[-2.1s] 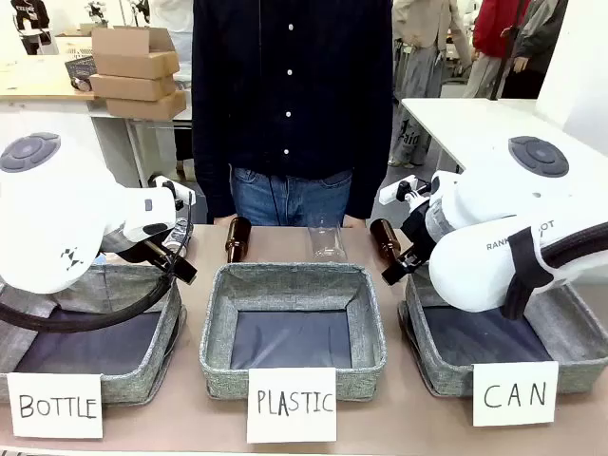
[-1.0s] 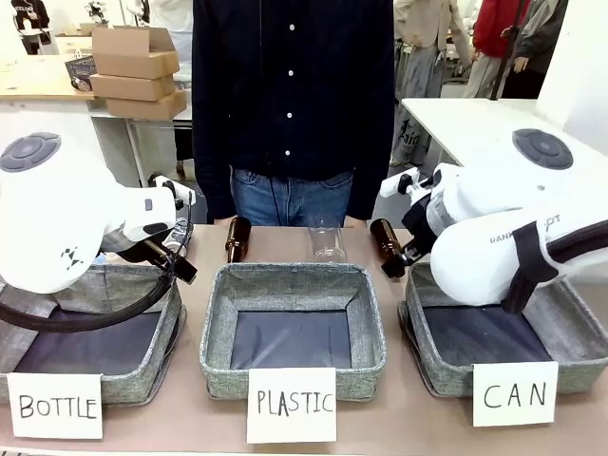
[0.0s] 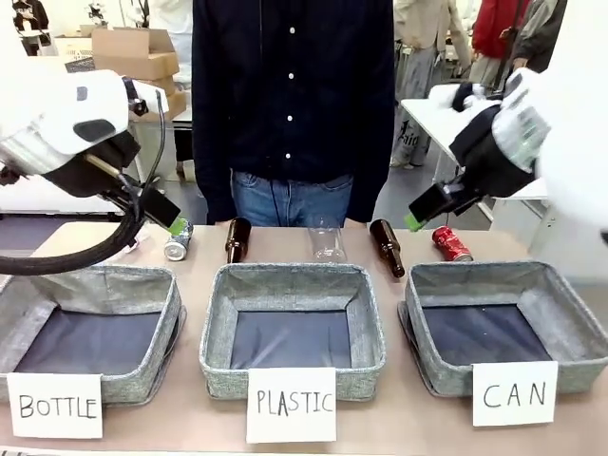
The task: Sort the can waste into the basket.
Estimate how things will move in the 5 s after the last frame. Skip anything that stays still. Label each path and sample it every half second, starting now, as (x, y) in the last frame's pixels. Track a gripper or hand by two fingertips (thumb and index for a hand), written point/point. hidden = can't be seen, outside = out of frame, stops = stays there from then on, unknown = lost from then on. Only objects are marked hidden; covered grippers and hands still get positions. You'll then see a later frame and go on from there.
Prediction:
large clear plastic bottle: (328, 244) (328, 244) (328, 244) (328, 244) hidden hidden (278, 21) (286, 207) (292, 331) stops
hand on the left: (234, 229)/(226, 240) (234, 229)/(226, 240) (233, 229)/(225, 240) (234, 229)/(226, 240) (233, 229)/(225, 240) (232, 228)/(225, 240) (231, 227)/(224, 239) (229, 226)/(222, 237) (224, 226)/(217, 237) (218, 227)/(211, 239) (216, 227)/(208, 239)
hand on the right: (346, 229)/(352, 240) (345, 228)/(352, 239) (337, 221)/(350, 231) (325, 202)/(353, 226) outside outside (282, 8)/(302, 2) (283, 187)/(310, 203) (300, 282)/(325, 306) (327, 242)/(340, 255) (335, 225)/(344, 234)
robot's left gripper: (174, 228)/(134, 206) (135, 182)/(131, 200) (124, 157)/(132, 198) (116, 153)/(125, 194) (117, 154)/(126, 194) (115, 154)/(125, 195) (74, 181)/(53, 206) (50, 187)/(20, 202) (126, 195)/(92, 204) (179, 228)/(145, 231) (183, 221)/(149, 223)
robot's right gripper: (453, 210)/(411, 223) (491, 205)/(474, 167) (517, 205)/(504, 158) (514, 209)/(501, 159) (517, 211)/(502, 163) stops

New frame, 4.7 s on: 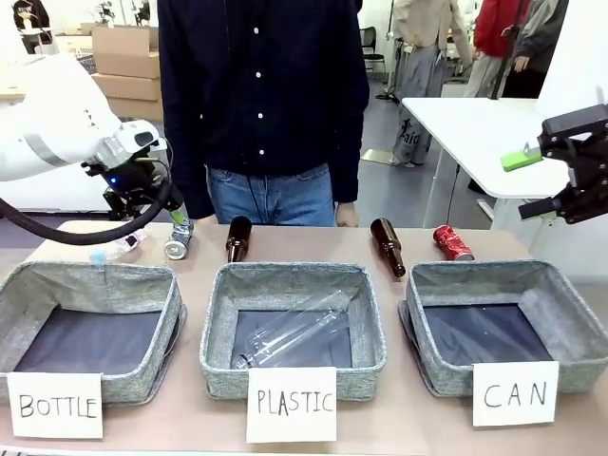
black and silver can: (180, 238) (180, 238) (180, 238) (179, 238) (172, 240) (145, 255) (118, 270) (217, 292) (347, 317) (462, 291) (459, 294)
brown glass bottle: (387, 246) (387, 246) (387, 246) (387, 246) (379, 230) (343, 151) (307, 71) (293, 36) (286, 12) (287, 3) (288, 3)
hand on the left: (216, 227)/(208, 239) (216, 227)/(208, 239) (216, 227)/(209, 239) (223, 227)/(216, 239) (232, 227)/(224, 238) (231, 227)/(224, 238) (231, 227)/(223, 238) outside outside outside outside
hand on the right: (338, 225)/(347, 235) (333, 225)/(342, 234) (327, 225)/(336, 234) (332, 216)/(339, 225) (337, 191)/(343, 199) (311, 133)/(331, 125) (285, 74)/(319, 51) (278, 40)/(305, 24) (276, 14)/(291, 8) (277, 4)/(283, 3) (278, 4)/(284, 5)
robot's left gripper: (179, 224)/(145, 227) (193, 224)/(159, 227) (193, 243)/(167, 244) (186, 244)/(179, 244) (190, 240)/(176, 241) (203, 208)/(188, 211) (141, 265)/(140, 261) (141, 271)/(141, 266) (306, 356)/(312, 332) (464, 317)/(465, 295) (470, 314)/(468, 297)
robot's right gripper: (518, 213)/(502, 165) (518, 213)/(502, 165) (518, 213)/(502, 165) (518, 213)/(502, 165) (518, 213)/(502, 165) (519, 213)/(503, 165) (519, 213)/(503, 165) (519, 213)/(503, 165) outside/(606, 134) (604, 195)/(593, 139) (604, 195)/(593, 139)

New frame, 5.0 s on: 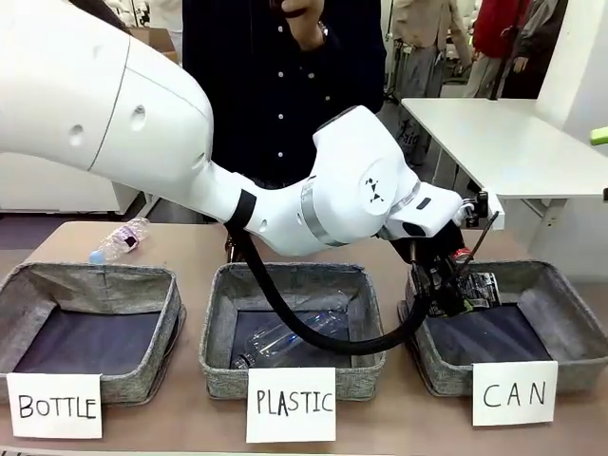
black and silver can: (459, 294) (461, 289) (484, 315) (507, 341) (512, 346) stops
brown glass bottle: (288, 3) (286, 4) (288, 3) (289, 3) (288, 3) (287, 3) hidden hidden hidden (87, 339) (87, 337)
hand on the left: outside outside outside outside outside outside outside outside outside (111, 313)/(82, 338) (178, 240)/(158, 256)
hand on the right: (278, 4)/(284, 5) (275, 5)/(281, 7) (278, 4)/(284, 5) (280, 4)/(286, 4) (279, 4)/(285, 4) (280, 17)/(285, 18) (291, 81)/(296, 90) (302, 145)/(306, 161) (319, 193)/(325, 207) (336, 223)/(344, 229) (329, 225)/(338, 232)
robot's left gripper: (470, 314)/(468, 297) (472, 312)/(465, 283) (474, 316)/(467, 283) (436, 325)/(425, 300) (301, 248)/(297, 245) (120, 173)/(139, 205) (133, 179)/(150, 210) stops
robot's right gripper: (604, 195)/(593, 139) (604, 195)/(593, 139) (604, 195)/(593, 139) (603, 196)/(591, 140) (474, 223)/(453, 179) (374, 194)/(361, 140) (398, 179)/(395, 120) (389, 183)/(384, 124) (390, 183)/(385, 124) (450, 195)/(419, 169) (495, 183)/(450, 178)

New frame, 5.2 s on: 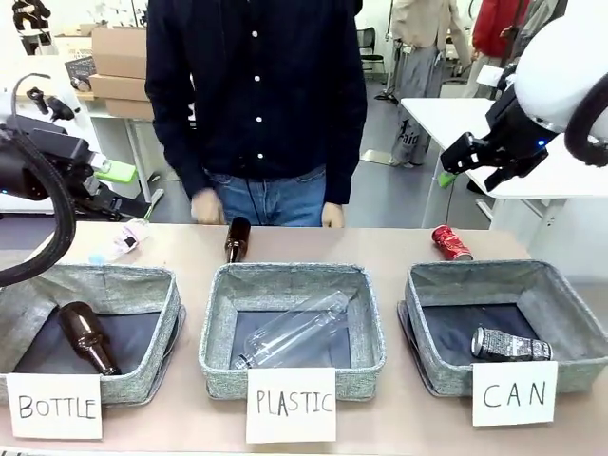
black and silver can: (512, 346) (512, 346) (512, 346) (512, 346) (512, 346) (512, 346) (512, 346) (512, 346) (512, 346) (520, 347) (526, 352)
brown glass bottle: (88, 337) (88, 337) (88, 337) (88, 337) (88, 337) (88, 337) (88, 337) (88, 337) (88, 337) (85, 340) (66, 346)
brown glass bottle: (237, 241) (237, 241) (237, 241) (237, 241) (239, 241) (265, 172) hidden (262, 6) (115, 287) (126, 337) (120, 337)
red can: (452, 245) (452, 245) (452, 245) (452, 245) (449, 245) (448, 245) (451, 202) (508, 224) (516, 237) (456, 312) (475, 312)
hand on the left: (221, 219)/(213, 229) (212, 226)/(204, 237) (216, 226)/(209, 237) (228, 221)/(219, 234) (250, 237)/(225, 247) (276, 166)/(256, 194) outside (257, 8)/(246, 0) (132, 276)/(101, 294) (146, 324)/(121, 348) (211, 243)/(197, 257)
hand on the right: (324, 225)/(333, 233) (321, 224)/(330, 230) (323, 224)/(332, 232) (331, 226)/(339, 234) (335, 226)/(343, 234) (337, 226)/(346, 236) (337, 227)/(346, 236) (335, 227)/(344, 236) (337, 225)/(346, 234) (335, 224)/(344, 231) (327, 225)/(336, 233)
robot's right gripper: (487, 187)/(444, 181) (493, 210)/(452, 207) (475, 246)/(438, 242) (452, 251)/(436, 248) (444, 248)/(440, 248) (450, 247)/(434, 245) (448, 204)/(431, 199) (492, 223)/(480, 218) (503, 239)/(492, 236) (505, 238)/(492, 235) (509, 234)/(492, 230)

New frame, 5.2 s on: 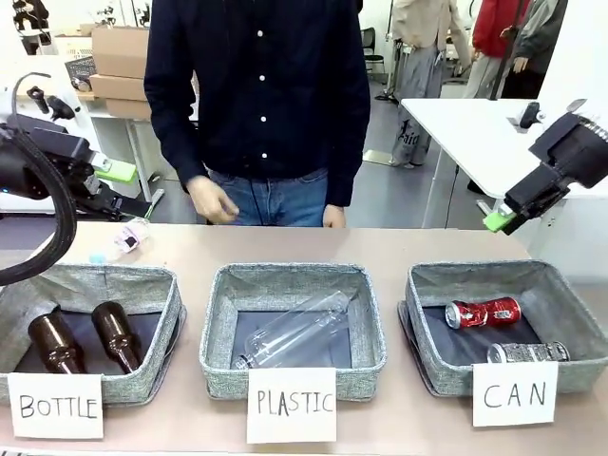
small plastic bottle with blue cap: (122, 241) (122, 241) (122, 241) (122, 241) (153, 235) hidden hidden (255, 112) (239, 333) (240, 336) (240, 339)
hand on the left: (237, 211)/(228, 220) (229, 217)/(221, 227) (222, 224)/(214, 234) (180, 211)/(168, 210) (176, 222)/(149, 216) outside outside (277, 119)/(219, 76) (262, 322)/(230, 342) (241, 274)/(221, 290) (220, 226)/(213, 237)
hand on the right: (324, 225)/(333, 234) (323, 226)/(333, 234) (322, 226)/(332, 234) (331, 226)/(340, 235) (341, 226)/(349, 235) (341, 226)/(349, 235) (340, 226)/(348, 235) (341, 226)/(350, 235) (344, 224)/(351, 230) (335, 225)/(343, 231) (327, 225)/(335, 233)
robot's right gripper: (501, 228)/(486, 220) (475, 142)/(486, 84) (475, 162)/(480, 113) stops

